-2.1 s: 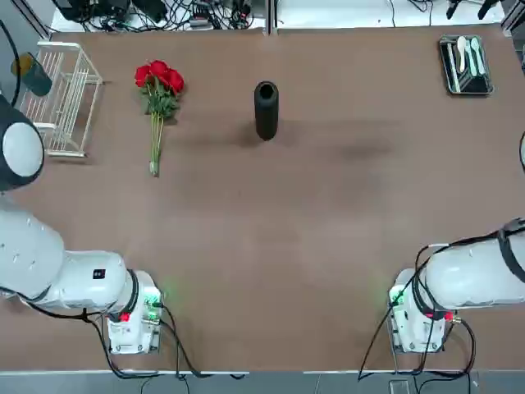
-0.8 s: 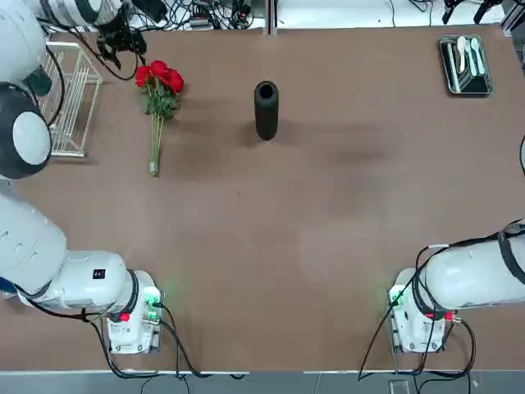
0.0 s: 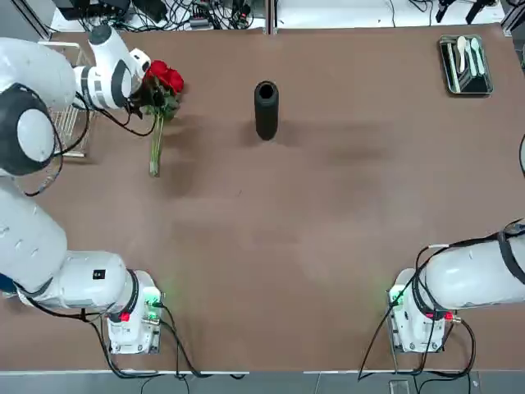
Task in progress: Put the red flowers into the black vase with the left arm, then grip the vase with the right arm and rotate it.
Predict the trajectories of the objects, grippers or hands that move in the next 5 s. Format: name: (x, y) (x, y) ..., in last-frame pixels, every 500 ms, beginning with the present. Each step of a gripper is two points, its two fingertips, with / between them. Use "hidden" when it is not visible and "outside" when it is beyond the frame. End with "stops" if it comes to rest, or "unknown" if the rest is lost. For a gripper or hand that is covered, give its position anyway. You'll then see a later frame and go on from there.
red rose bouquet: (158, 108) (158, 108) (157, 108) (155, 108) (153, 106) (148, 99) (129, 68) (124, 43) (140, 27) (162, 13) (180, 7)
left gripper: (141, 117)/(162, 112) (145, 130)/(166, 126) (148, 129)/(162, 126) (151, 128)/(158, 126) (150, 126)/(157, 124) (147, 119)/(153, 117) (133, 83)/(140, 80) (133, 55)/(139, 51) (154, 39)/(159, 36) (176, 25)/(181, 22) (200, 18)/(205, 14)
right gripper: (438, 21)/(468, 23) (435, 21)/(465, 22) (432, 21)/(462, 22) (429, 22)/(459, 22) (427, 22)/(456, 22) (427, 22)/(456, 23) (427, 23)/(457, 23) stops

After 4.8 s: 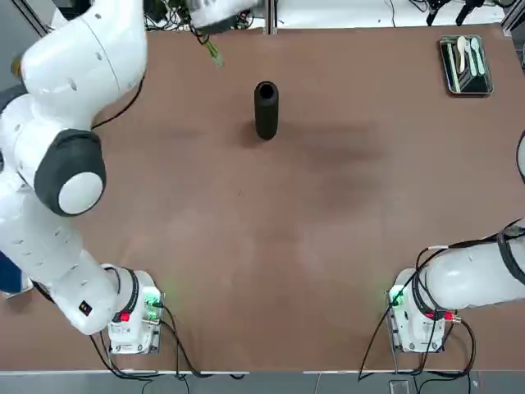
red rose bouquet: (180, 7) hidden hidden (238, 12) (244, 18) (245, 22) (245, 27) (246, 31) (247, 35) (248, 39) (250, 43)
left gripper: (190, 18)/(195, 15) (216, 17)/(221, 14) (234, 25)/(238, 21) (245, 33)/(250, 30) (252, 40)/(256, 37) (253, 44)/(257, 41) (252, 49)/(257, 46) (252, 53)/(257, 50) (253, 57)/(258, 53) (253, 61)/(258, 58) (254, 66)/(259, 63)

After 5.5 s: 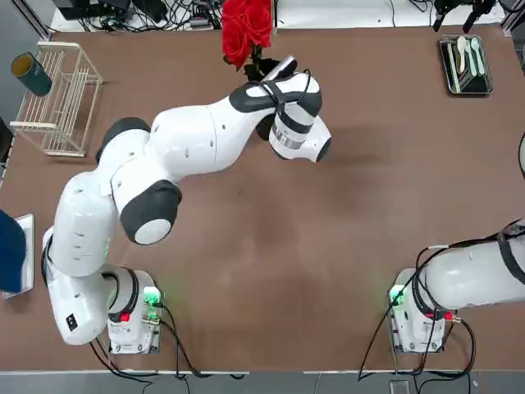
red rose bouquet: (251, 48) (255, 53) (258, 59) (259, 65) stops
left gripper: (255, 71)/(260, 68) (257, 76)/(262, 73) (260, 82)/(264, 79) (258, 87)/(267, 82) (255, 90)/(273, 75) (255, 91)/(274, 74) (256, 91)/(276, 73) (265, 92)/(283, 72) (268, 98)/(285, 77) (272, 98)/(289, 78) (272, 83)/(291, 63)
right gripper: (436, 30)/(466, 32) (436, 30)/(466, 32) (436, 30)/(466, 32) (436, 30)/(466, 32) (435, 30)/(465, 32) (433, 29)/(463, 30) (431, 29)/(461, 30) (431, 29)/(461, 30) (429, 28)/(459, 30) (425, 27)/(454, 30) (415, 22)/(441, 28)

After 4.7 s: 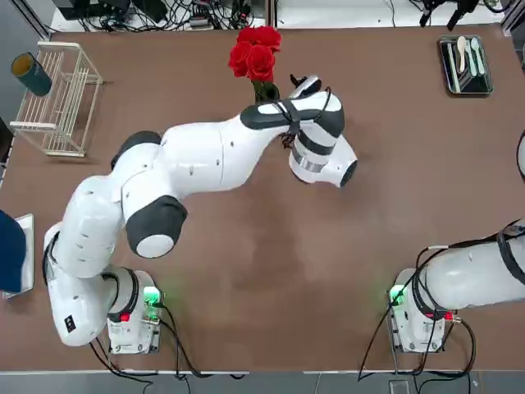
left gripper: (274, 95)/(291, 76) (271, 75)/(290, 54) (240, 30)/(262, 12) outside outside outside outside (109, 33)/(139, 33) (110, 32)/(139, 30) (109, 29)/(139, 25) (105, 24)/(135, 19)
right gripper: (422, 26)/(450, 30) (409, 20)/(435, 27) (364, 27)/(386, 34) (315, 47)/(338, 53) (289, 66)/(312, 74) (279, 83)/(301, 91) (274, 89)/(296, 100) (271, 90)/(293, 101) (269, 92)/(288, 104) (267, 93)/(283, 106) (269, 93)/(279, 102)

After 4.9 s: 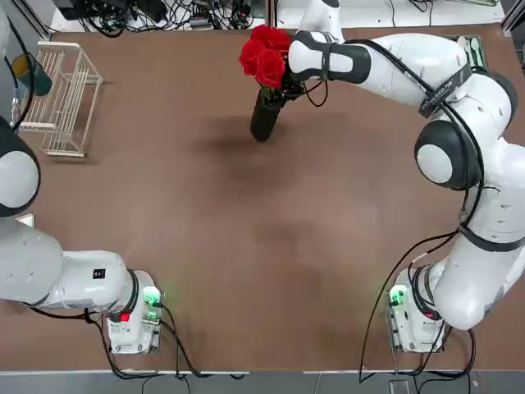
red rose bouquet: (266, 71) (267, 71) (271, 73) (275, 76) (277, 83) (276, 92) (276, 92) (275, 93) (274, 92) (271, 108) (270, 105)
black cylindrical vase: (267, 112) (265, 111) (275, 105) (283, 100) (286, 103) (286, 113) (286, 113) (287, 113) (288, 111) (290, 104) (288, 105)
right gripper: (269, 93)/(279, 103) (270, 92)/(278, 101) (276, 86)/(284, 94) (281, 81)/(289, 89) (282, 84)/(290, 92) (282, 93)/(290, 101) (282, 93)/(290, 101) (282, 92)/(290, 100) (283, 89)/(291, 98) (282, 85)/(291, 94) (282, 84)/(290, 92)

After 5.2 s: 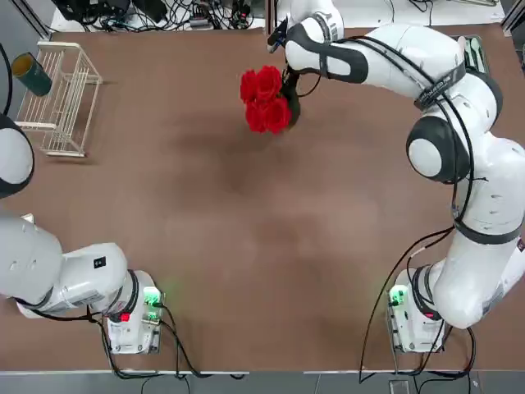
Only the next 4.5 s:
red rose bouquet: (270, 101) (278, 82) (275, 84) (271, 82) (271, 79) (272, 77) stops
right gripper: (282, 84)/(290, 92) (282, 83)/(290, 91) (282, 83)/(290, 91) (282, 83)/(290, 91) (281, 81)/(291, 90) (280, 79)/(295, 89) (278, 77)/(298, 88) (277, 75)/(300, 86) (278, 72)/(302, 84) (280, 69)/(302, 82)

